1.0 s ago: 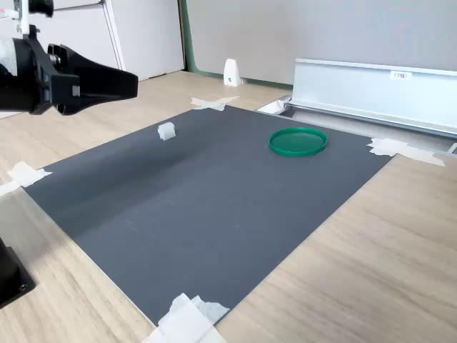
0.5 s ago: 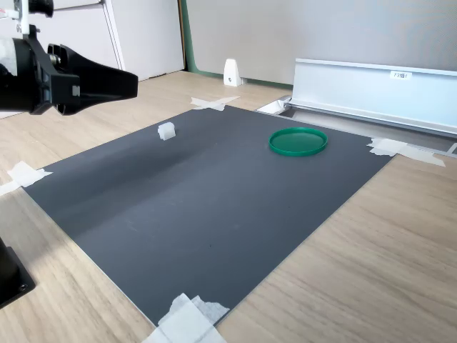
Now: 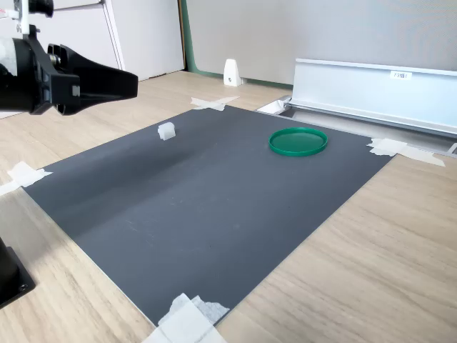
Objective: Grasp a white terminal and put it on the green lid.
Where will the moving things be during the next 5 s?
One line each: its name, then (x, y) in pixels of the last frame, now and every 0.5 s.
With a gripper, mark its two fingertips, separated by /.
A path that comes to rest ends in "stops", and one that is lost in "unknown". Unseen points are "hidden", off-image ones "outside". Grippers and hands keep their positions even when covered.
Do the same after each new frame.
white terminal block: (166, 131) (166, 131) (166, 131) (166, 131) (166, 131) (166, 131) (166, 131) (166, 131) (166, 131) (166, 131) (177, 128)
black gripper: (134, 84)/(137, 87) (135, 59)/(138, 62) (136, 34)/(138, 37) (147, 57)/(151, 58) (153, 76)/(159, 76) (150, 64)/(179, 70) (146, 94)/(177, 101) (150, 111)/(177, 119) (150, 124)/(175, 132) (156, 133)/(173, 137) (172, 133)/(182, 135)

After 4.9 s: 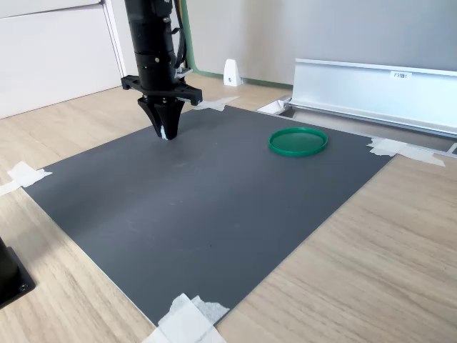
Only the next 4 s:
white terminal block: (167, 131) (218, 118) (267, 115) (297, 126) (302, 133) stops
black gripper: (161, 136)/(171, 138) (213, 123)/(224, 125) (261, 121)/(273, 123) (291, 132)/(303, 135) (294, 134)/(309, 138) (292, 56)/(306, 58) outside (138, 17)/(141, 19) (125, 37)/(129, 39)

